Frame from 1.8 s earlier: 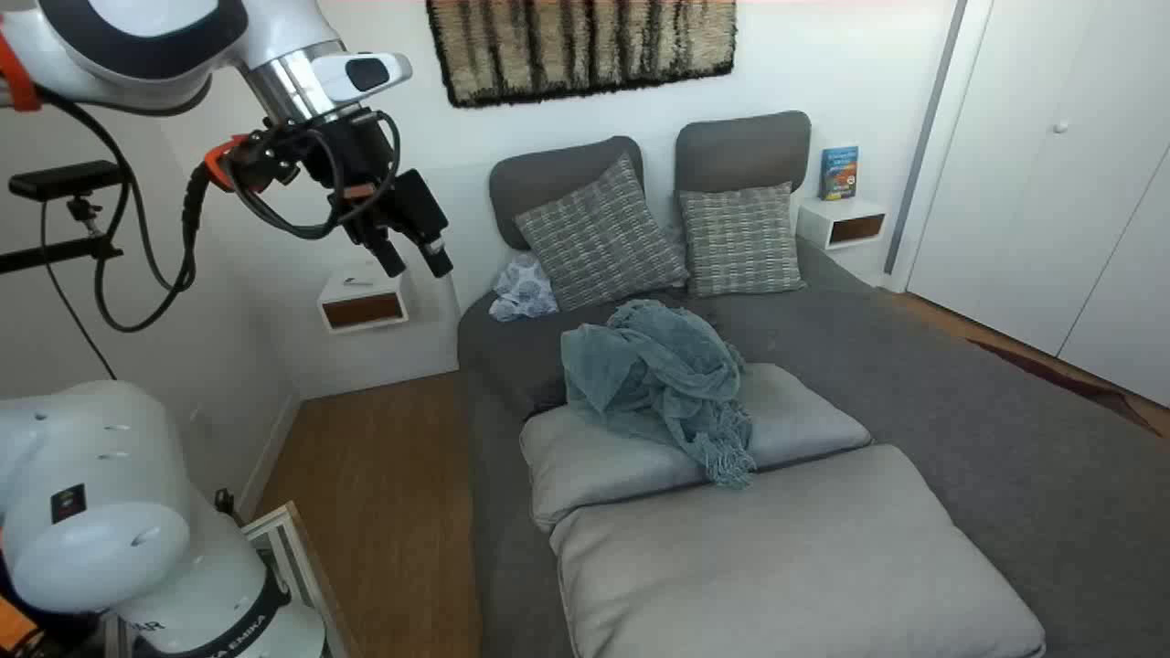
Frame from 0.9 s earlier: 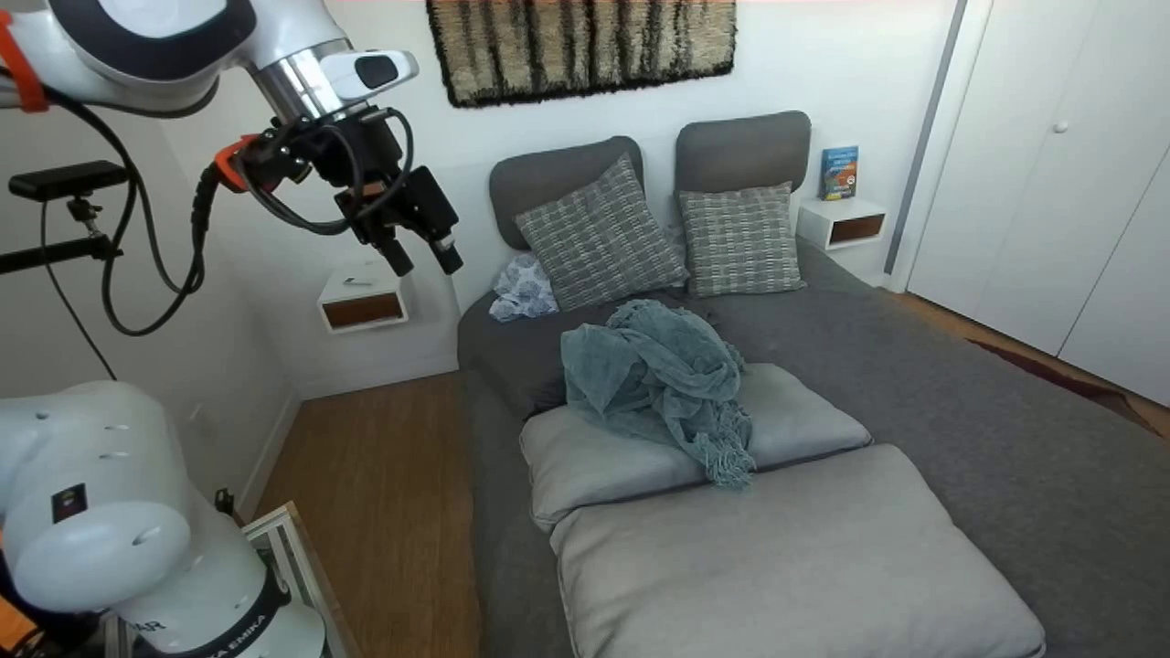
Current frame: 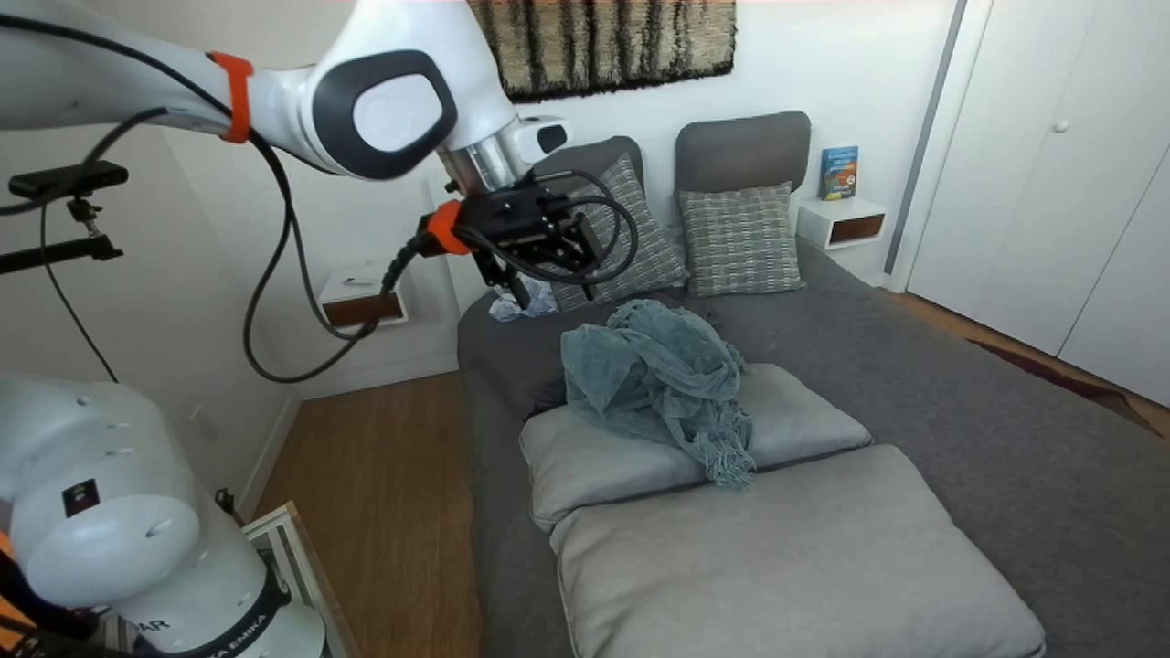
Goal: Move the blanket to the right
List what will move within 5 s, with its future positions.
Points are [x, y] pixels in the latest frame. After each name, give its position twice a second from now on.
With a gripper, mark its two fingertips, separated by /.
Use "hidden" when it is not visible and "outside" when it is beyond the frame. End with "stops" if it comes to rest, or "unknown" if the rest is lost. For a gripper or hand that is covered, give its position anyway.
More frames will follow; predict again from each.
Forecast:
gripper: [590, 297]/[529, 305] [636, 345]/[578, 348] [662, 376]/[606, 381] [667, 382]/[612, 387] [671, 392]/[616, 397] [696, 428]/[642, 432] [710, 434]/[661, 440] [711, 442]/[666, 450] [716, 450]/[690, 456] [704, 445]/[701, 445] [710, 399]/[708, 400]

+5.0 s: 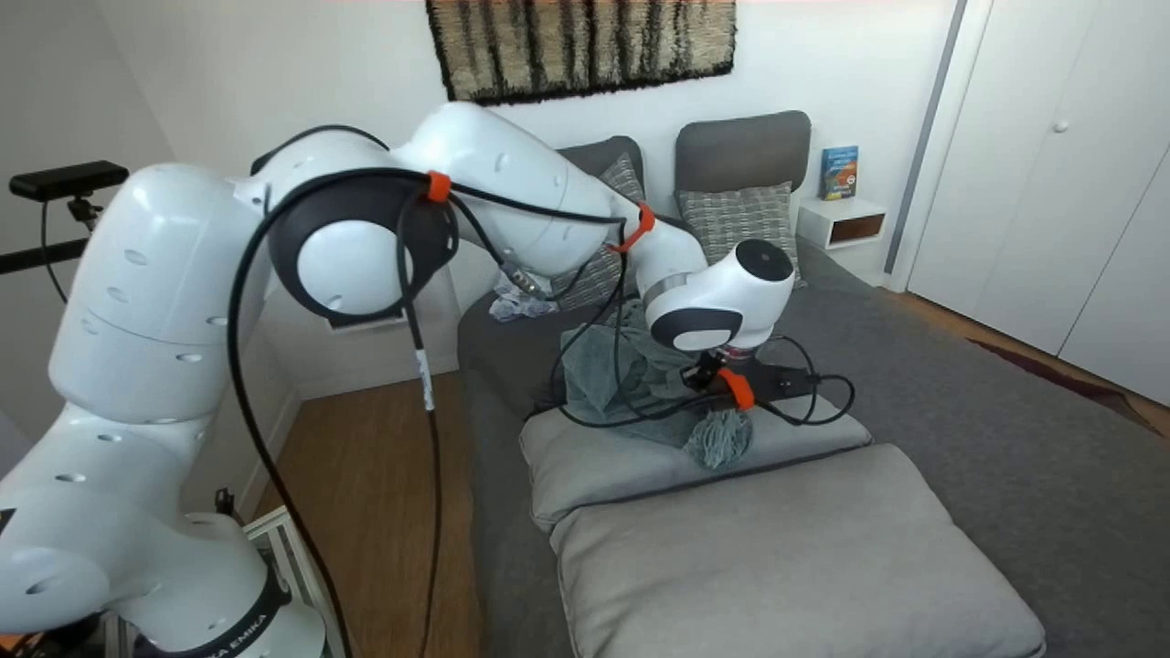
teal fringed blanket: [660, 377] [668, 371] [680, 366] [718, 410] [727, 448] [734, 486] [724, 515] [713, 537] stops
gripper: [710, 399]/[708, 400] [733, 319]/[731, 320] [772, 276]/[769, 277] [871, 367]/[867, 368] [912, 476]/[908, 476] [916, 508]/[912, 508] outside outside outside [907, 598]/[814, 548] [811, 453]/[737, 426]

